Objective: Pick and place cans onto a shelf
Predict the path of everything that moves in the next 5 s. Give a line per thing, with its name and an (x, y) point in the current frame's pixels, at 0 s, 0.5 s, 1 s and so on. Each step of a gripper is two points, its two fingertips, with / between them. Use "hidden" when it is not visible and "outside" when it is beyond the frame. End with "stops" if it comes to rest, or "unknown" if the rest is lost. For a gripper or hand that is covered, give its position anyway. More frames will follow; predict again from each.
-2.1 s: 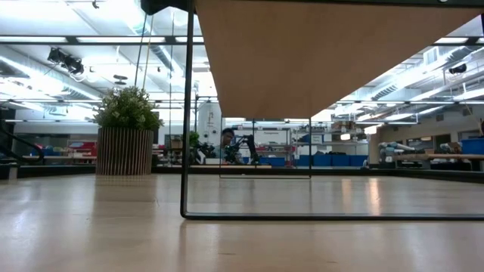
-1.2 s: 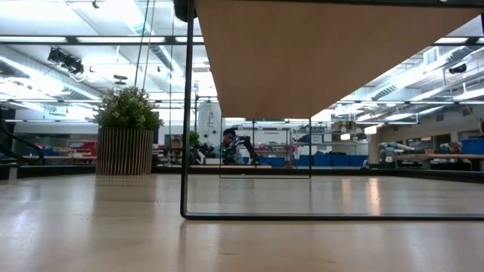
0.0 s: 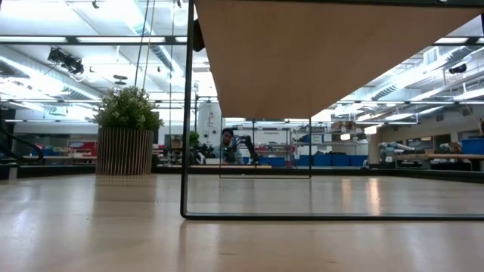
left gripper: (250, 14)/(245, 32) (230, 6)/(227, 23) (233, 8)/(231, 22) (236, 9)/(234, 21) (240, 10)/(238, 19) (245, 9)/(243, 18) (250, 7)/(247, 16) (253, 5)/(250, 14) (253, 3)/(250, 12) (253, 2)/(250, 11) (244, 4)/(241, 13)

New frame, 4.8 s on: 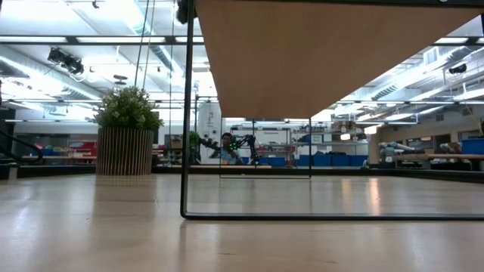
left gripper: (242, 2)/(239, 11) (247, 7)/(244, 17) outside outside outside outside outside outside outside outside (175, 0)/(171, 1)

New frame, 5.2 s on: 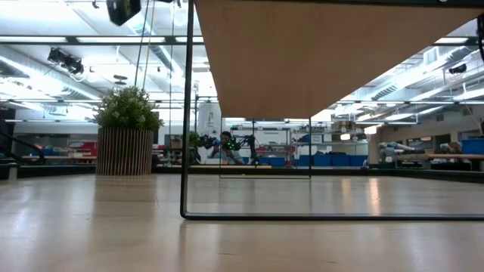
left gripper: (175, 0)/(171, 1) (157, 26)/(154, 29) (145, 41)/(143, 45) (133, 57)/(132, 60) (132, 62)/(131, 65) (132, 67)/(130, 70) stops
right gripper: outside (410, 18)/(431, 0) (402, 44)/(427, 21) (394, 70)/(423, 42) (382, 82)/(399, 65) (369, 94)/(375, 88) (366, 101)/(367, 99) stops

